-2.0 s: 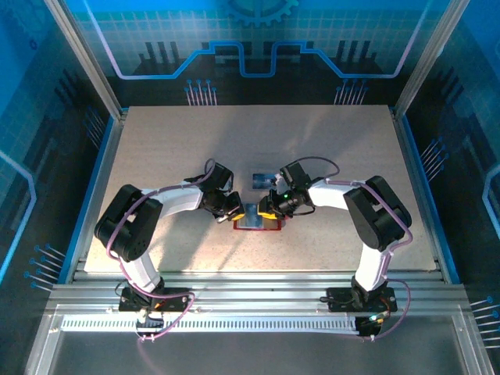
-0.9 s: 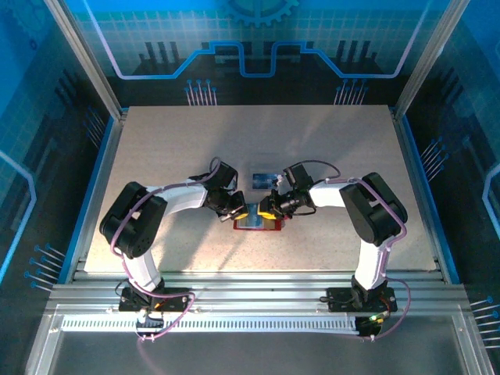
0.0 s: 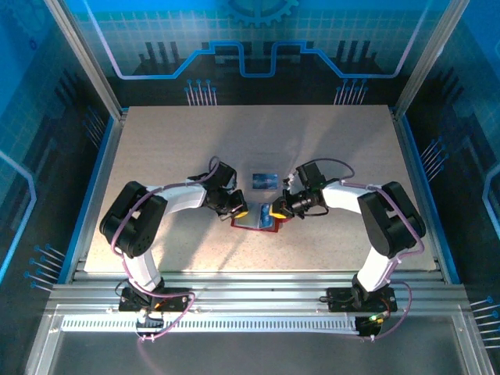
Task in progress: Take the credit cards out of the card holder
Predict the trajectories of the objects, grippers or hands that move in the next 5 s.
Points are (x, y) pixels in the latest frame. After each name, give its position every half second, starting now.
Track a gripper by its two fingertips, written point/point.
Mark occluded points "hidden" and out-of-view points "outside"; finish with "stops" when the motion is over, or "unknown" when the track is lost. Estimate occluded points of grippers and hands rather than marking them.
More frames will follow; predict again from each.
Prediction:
blue credit card: (266, 216) (270, 194) (272, 177) (268, 173) (267, 173) (266, 177) (266, 180) stops
robot's left gripper: (245, 213)/(246, 213) (242, 200)/(244, 199) (236, 193)/(239, 191) (233, 190)/(236, 188) (235, 187)/(237, 185) (236, 187)/(238, 185) (237, 188)/(239, 186) (238, 196)/(241, 194) (237, 203)/(241, 199) (239, 210)/(244, 205) (239, 211)/(245, 207)
robot's right gripper: (271, 213)/(271, 214) (273, 191)/(274, 191) (275, 175)/(276, 175) (267, 171)/(267, 170) (269, 169)/(269, 169) (267, 177)/(267, 175) (268, 180)/(268, 176) (256, 186)/(258, 182) (253, 202)/(254, 202) (262, 212)/(263, 212) (265, 210)/(267, 210)

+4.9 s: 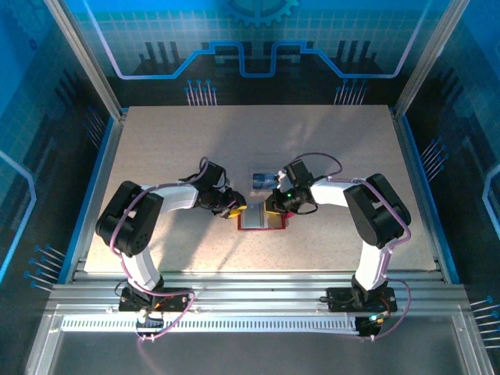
robot's right gripper: (266, 210)/(267, 210) (258, 206)/(260, 207) (255, 207)/(257, 207) (254, 208)/(256, 208) (253, 208)/(256, 209) (252, 209)/(255, 210) (251, 211)/(256, 212) (257, 211)/(262, 212) stops

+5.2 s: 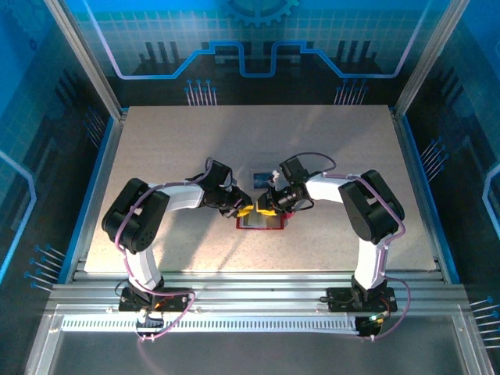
robot's left gripper: (249, 211)/(252, 208) (249, 212)/(253, 207) (252, 213)/(256, 209) (249, 213)/(255, 209) (249, 216)/(256, 211) (253, 213)/(258, 210) (259, 206)/(264, 202) (269, 207)/(279, 200) (272, 211)/(284, 205) (272, 216)/(284, 210) (255, 208)/(266, 200)
robot's right gripper: (257, 210)/(262, 212) (258, 211)/(263, 213) (258, 212)/(263, 214) (258, 212)/(262, 214) (259, 212)/(262, 214) (259, 211)/(263, 213) (269, 204)/(273, 206) (284, 197)/(288, 199) (290, 200)/(295, 203) (290, 199)/(294, 202) (273, 194)/(277, 197)

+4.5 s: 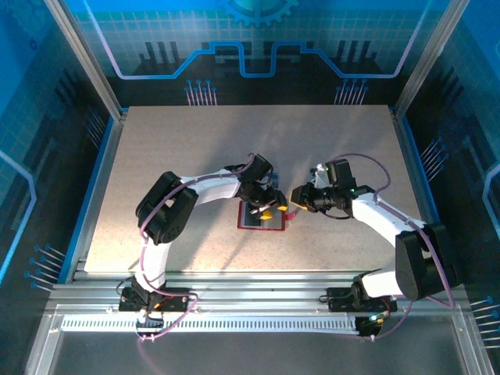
robot's left gripper: (272, 216)/(284, 210) (255, 208)/(266, 200) (243, 210)/(253, 202) (244, 209)/(250, 203) (246, 207)/(250, 204) (247, 207)/(249, 205) (247, 208)/(249, 206) (247, 210)/(249, 208) (246, 211)/(247, 210) stops
robot's right gripper: (290, 199)/(294, 202) (272, 194)/(277, 196) (257, 197)/(262, 199) (257, 199)/(262, 201) (258, 203)/(263, 205) (257, 205)/(262, 207) (257, 209)/(261, 211) (256, 212)/(261, 214) (256, 213)/(260, 215) (257, 215)/(262, 217) (259, 216)/(264, 218)

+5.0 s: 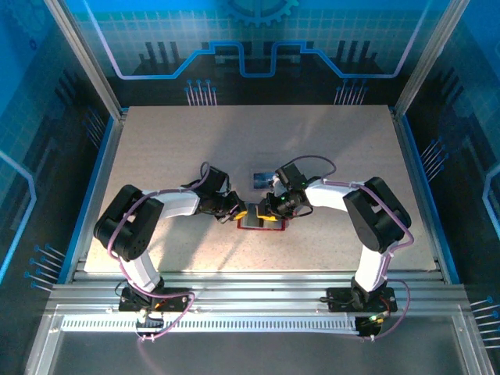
black credit card: (255, 216) (255, 216) (255, 216) (256, 216) (256, 216) (256, 216) (257, 216) (260, 215) (263, 211) (266, 206) (269, 198)
robot's right gripper: (259, 216)/(264, 218) (259, 215)/(264, 217) (258, 213)/(264, 215) (261, 215)/(266, 217) (261, 214)/(266, 217) (262, 216)/(266, 218) (262, 215)/(264, 217) (266, 215)/(267, 216) (272, 215)/(273, 215) (274, 211)/(274, 212) (274, 198)/(275, 198)

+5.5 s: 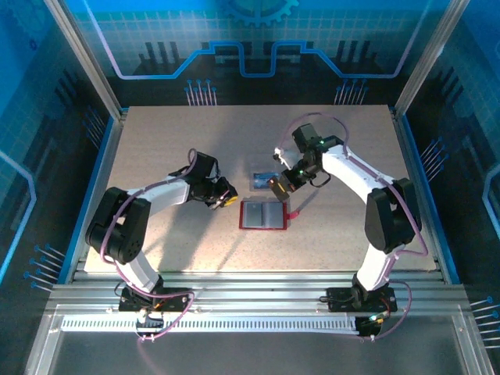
black credit card: (278, 188) (277, 176) (270, 162) (266, 166) (266, 169) stops
robot's left gripper: (234, 199)/(236, 198) (230, 198)/(232, 196) (229, 200)/(231, 198) (228, 200)/(230, 198) (228, 201)/(230, 199) (228, 201)/(230, 199) (228, 200)/(230, 198) (234, 203)/(236, 201) (242, 205)/(244, 203) (243, 208)/(245, 207) (241, 213)/(243, 212)
robot's right gripper: (282, 188)/(283, 187) (280, 174)/(280, 174) (272, 161)/(273, 160) (268, 164)/(268, 164) (269, 168)/(269, 168) (269, 170)/(269, 166) (270, 173)/(271, 168) (271, 171)/(273, 167) (262, 196)/(265, 192) (260, 210)/(262, 209) (256, 210)/(258, 210)

